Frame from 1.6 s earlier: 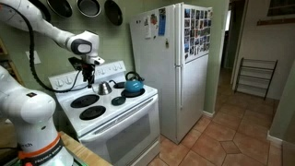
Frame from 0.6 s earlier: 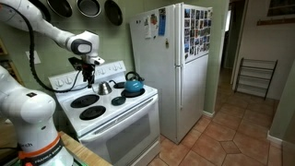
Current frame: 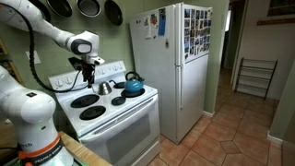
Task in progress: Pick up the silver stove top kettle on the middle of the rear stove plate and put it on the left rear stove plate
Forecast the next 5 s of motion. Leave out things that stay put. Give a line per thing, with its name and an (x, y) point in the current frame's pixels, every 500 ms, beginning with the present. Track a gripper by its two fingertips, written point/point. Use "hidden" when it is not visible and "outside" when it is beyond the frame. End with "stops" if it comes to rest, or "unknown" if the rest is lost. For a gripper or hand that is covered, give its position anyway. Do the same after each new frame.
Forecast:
gripper: (90, 88)/(85, 82) (90, 88)/(85, 82) (98, 81)/(95, 74) (104, 77)/(104, 69) (106, 77)/(107, 70) (106, 77)/(107, 69) (107, 79)/(108, 71) (109, 82)/(111, 75) (110, 82)/(111, 75) (111, 83)/(112, 75) (112, 84)/(113, 77)

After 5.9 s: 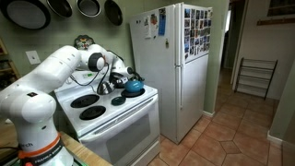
silver gooseneck kettle: (105, 88) (105, 88) (105, 88) (105, 88) (106, 88) (106, 88) (106, 88) (105, 88) (101, 88) (95, 90) (91, 92)
gripper: (112, 83)/(113, 76) (112, 81)/(113, 76) (111, 82)/(112, 77) (110, 84)/(111, 80) (111, 82)/(112, 80) (111, 81)/(112, 80) (111, 81)/(111, 80) (110, 81)/(110, 79) (107, 82)/(108, 81) (103, 83)/(104, 82) (100, 85)/(100, 83)

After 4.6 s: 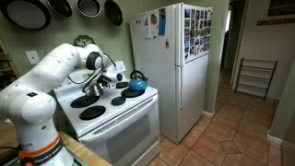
silver gooseneck kettle: (94, 90) (91, 92) (88, 93) (88, 92) (88, 91) (88, 92) (87, 92) (86, 93) (85, 94) stops
gripper: (102, 83)/(103, 82) (99, 85)/(99, 84) (95, 83)/(95, 82) (97, 82)/(98, 80) (96, 83)/(97, 81) (97, 83)/(98, 82) (96, 84)/(97, 83) (94, 85)/(95, 84) (93, 87)/(94, 86) (92, 88)/(93, 86) (90, 88)/(94, 83)

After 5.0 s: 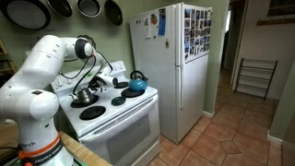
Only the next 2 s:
gripper: (90, 88)/(94, 83) (92, 91)/(97, 85) (94, 90)/(100, 85) (94, 87)/(102, 82) (91, 87)/(100, 81)

